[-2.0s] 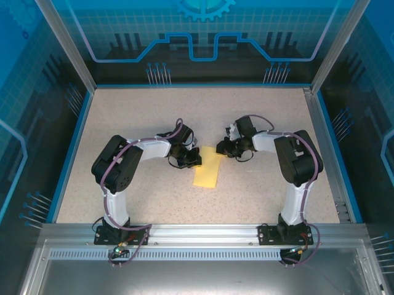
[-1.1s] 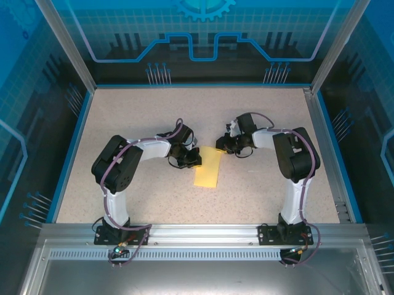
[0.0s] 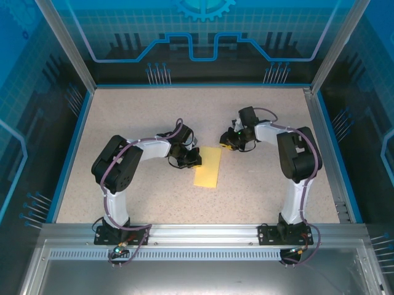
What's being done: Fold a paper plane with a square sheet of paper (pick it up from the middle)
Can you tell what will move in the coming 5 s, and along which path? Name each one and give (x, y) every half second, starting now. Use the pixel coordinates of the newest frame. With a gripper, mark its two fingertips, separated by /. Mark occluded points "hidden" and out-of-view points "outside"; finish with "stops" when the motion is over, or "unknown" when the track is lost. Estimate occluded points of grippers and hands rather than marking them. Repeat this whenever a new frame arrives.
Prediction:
robot's left gripper: (200, 166)/(200, 166) (200, 166)/(200, 166) (200, 166)/(200, 166) (200, 165)/(200, 165) (195, 161)/(202, 159) (190, 163)/(198, 159) (191, 165)/(199, 161) (194, 165)/(202, 162) (195, 167)/(204, 164) (199, 167)/(205, 164) (201, 163)/(208, 160)
robot's right gripper: (220, 144)/(223, 146) (213, 163)/(216, 165) (211, 183)/(214, 184) (212, 186)/(215, 187) (214, 166)/(219, 167) (212, 166)/(218, 167) (213, 168)/(218, 169) (214, 169)/(219, 171) (214, 169)/(219, 171) (213, 169)/(219, 171) (216, 165)/(226, 166)

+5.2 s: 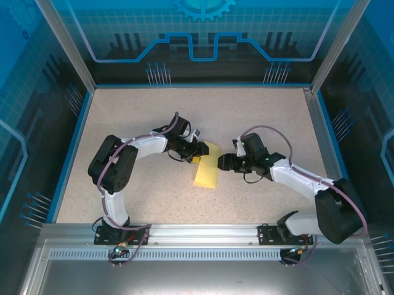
yellow folded paper: (207, 165) (208, 166) (207, 164) (207, 163) (207, 164) (206, 164) (205, 164) (204, 163) (202, 162) (199, 161) (197, 162)
robot's left gripper: (203, 159)/(209, 156) (208, 156)/(208, 156) (204, 157)/(204, 157) (203, 155)/(204, 155) (205, 157)/(209, 154) (205, 157)/(210, 154) (205, 157)/(210, 154) (199, 156)/(206, 152) (177, 153)/(187, 147) (170, 153)/(181, 148) (172, 161)/(179, 157)
robot's right gripper: (219, 164)/(230, 165) (220, 165)/(233, 164) (216, 172)/(230, 166) (215, 174)/(229, 167) (198, 186)/(212, 175) (198, 184)/(210, 174) (201, 179)/(208, 174) (208, 174)/(208, 174) (218, 161)/(218, 161) (215, 151)/(215, 151) (199, 171)/(199, 171)

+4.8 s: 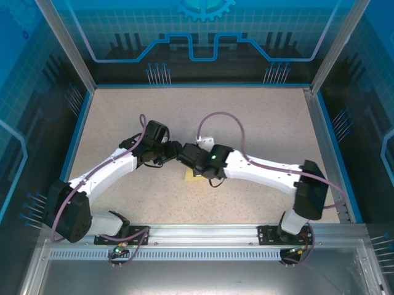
yellow folded paper: (198, 160) (196, 165) (198, 167) stops
robot's left gripper: (171, 157)/(181, 152) (177, 166)/(180, 164) (187, 175)/(188, 174) stops
robot's right gripper: (206, 163)/(206, 163) (194, 173)/(194, 173) (195, 179)/(195, 179) (198, 180)/(198, 180) (202, 176)/(202, 176) (205, 175)/(205, 175) (205, 175)/(205, 175) (207, 173)/(207, 173) stops

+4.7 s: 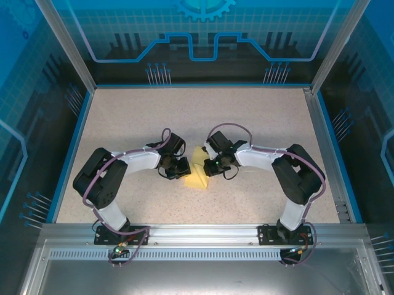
robot's left gripper: (187, 175)/(188, 175) (187, 175)/(188, 175) (187, 175)/(189, 174) (187, 175)/(189, 174) (187, 175)/(189, 174) (187, 175)/(188, 175) (187, 175)/(188, 175) (187, 175)/(189, 174) (188, 167)/(191, 165) (195, 164)/(197, 163) (199, 165)/(201, 164)

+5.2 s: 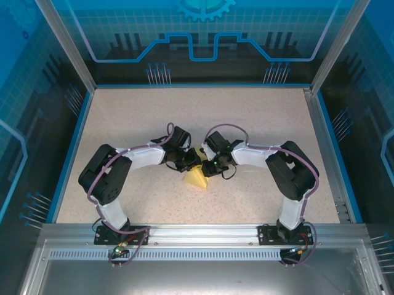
robot's right gripper: (205, 174)/(206, 173) (205, 174)/(206, 173) (205, 170)/(211, 169) (199, 180)/(200, 180) (199, 184)/(200, 184) (200, 185)/(201, 185) (201, 187)/(203, 187) (203, 189)/(205, 189) (205, 190)/(206, 191) (206, 187)/(208, 188) (202, 186)/(204, 187)

